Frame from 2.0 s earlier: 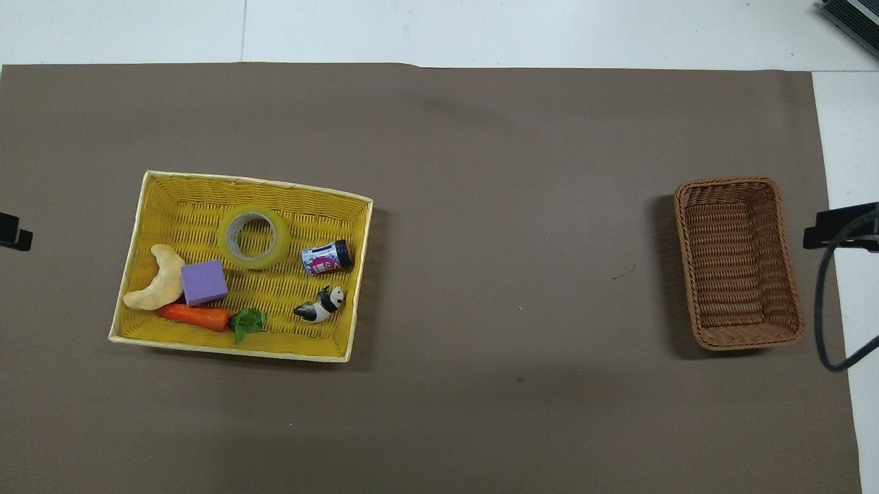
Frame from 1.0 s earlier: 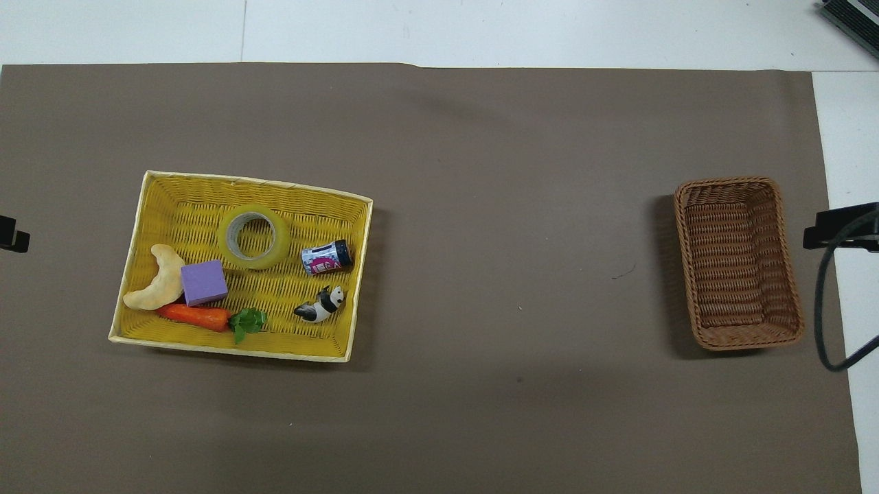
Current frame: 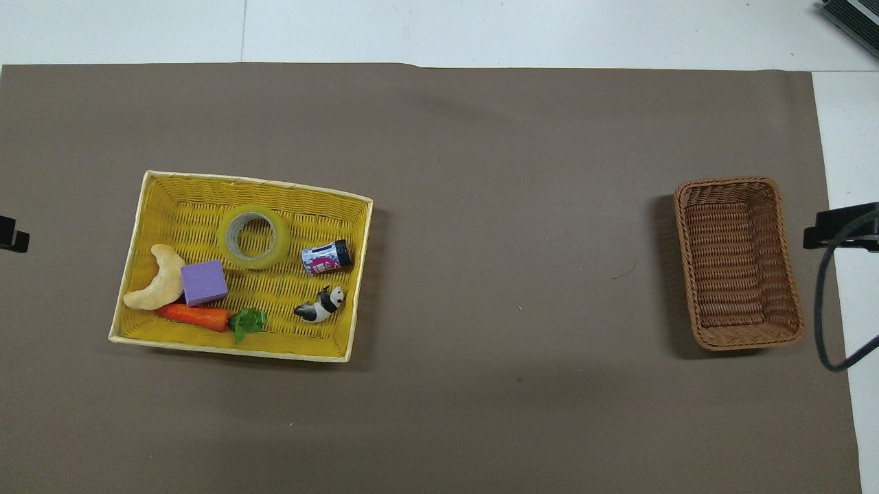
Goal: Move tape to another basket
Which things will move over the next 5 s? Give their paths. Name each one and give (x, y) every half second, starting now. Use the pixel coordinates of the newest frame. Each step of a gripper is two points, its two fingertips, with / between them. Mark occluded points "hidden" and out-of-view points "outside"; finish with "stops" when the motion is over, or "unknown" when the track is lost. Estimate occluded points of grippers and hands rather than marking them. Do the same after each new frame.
robot's left gripper: (17, 242)/outside (27, 239)/outside (104, 223)/(29, 223) (147, 227)/(81, 230) (181, 225)/(118, 226) (217, 228)/(156, 224) (265, 239)/(212, 229) (242, 234)/(192, 222) (260, 248)/(216, 237) (250, 245)/(234, 241) (247, 245)/(237, 242)

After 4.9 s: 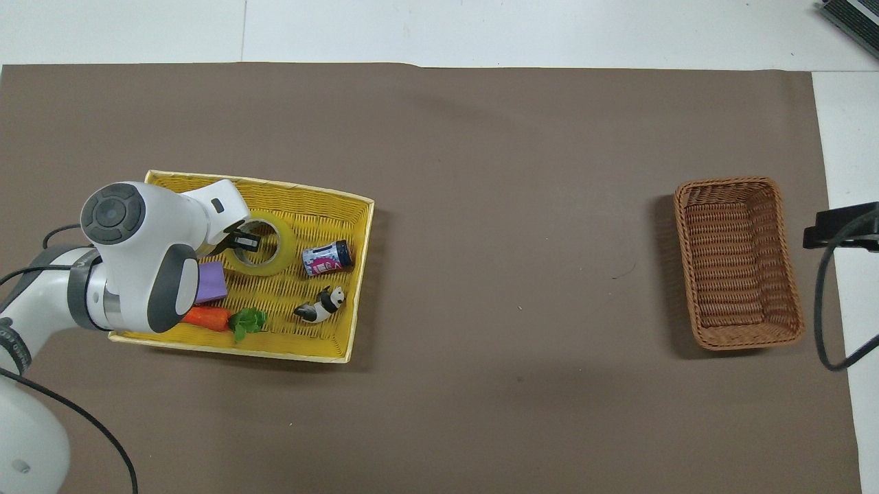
yellow tape roll: (261, 244) (261, 244) (259, 244) (215, 241) (184, 231) (262, 234) (376, 244) (400, 236) (411, 233) stops
robot's left gripper: (247, 245)/(237, 242) (247, 245)/(237, 242) (243, 238)/(232, 236) (196, 245)/(183, 243) (155, 230)/(140, 228) (244, 239)/(229, 239) (365, 254)/(350, 256) (386, 246)/(373, 249) (401, 241)/(388, 243) stops
robot's right gripper: outside/(810, 237) outside/(810, 237) outside/(810, 237) outside/(810, 237) outside/(810, 237) outside/(810, 237) outside/(810, 237) outside/(810, 237) (878, 250)/(795, 236) (724, 257)/(657, 248) (605, 235)/(551, 211)

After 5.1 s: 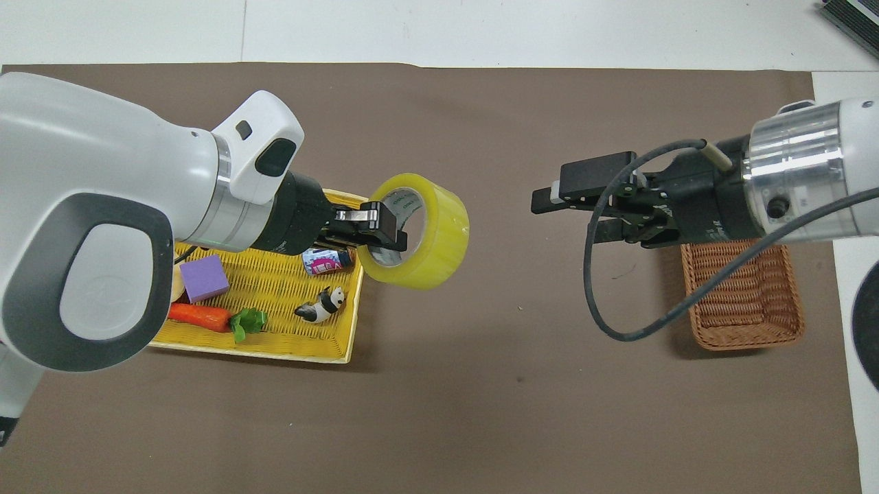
yellow tape roll: (413, 232) (426, 222) (444, 215) (465, 220) (481, 208) (528, 177) (623, 169) (701, 215) (740, 263) (753, 273) (743, 272)
robot's left gripper: (401, 239)/(388, 241) (410, 229)/(396, 231) (430, 223)/(416, 225) (445, 216)/(422, 219) (413, 196)/(357, 208) (282, 194)/(221, 203) (157, 196)/(82, 202) (82, 227)/outside (81, 231)/outside (93, 232)/(8, 236) (81, 233)/outside
robot's right gripper: (588, 231)/(537, 203) (506, 222)/(452, 188) (501, 230)/(445, 200) (492, 235)/(460, 221) (498, 228)/(477, 219) (534, 196)/(531, 194) (615, 178)/(615, 178) (714, 212)/(714, 212) (741, 269)/(741, 269) (756, 276)/(756, 276) (747, 275)/(747, 275)

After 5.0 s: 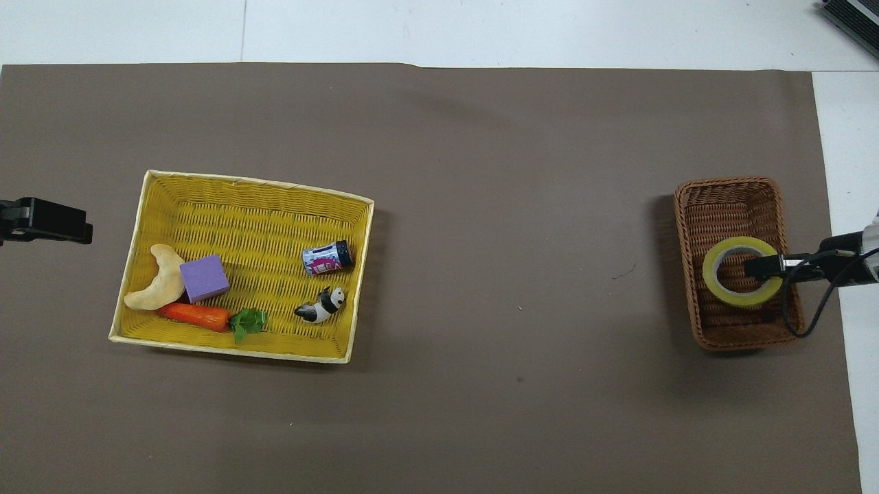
robot's right gripper: (746, 275)/(746, 275) (744, 275)/(744, 275) (744, 276)/(737, 274) (772, 257)/(742, 254) (795, 209)/(749, 216) (767, 206)/(713, 204) (708, 221)/(652, 209) (755, 236)/(689, 219) (838, 265)/(763, 242) (858, 271)/(780, 253) outside/(797, 254)

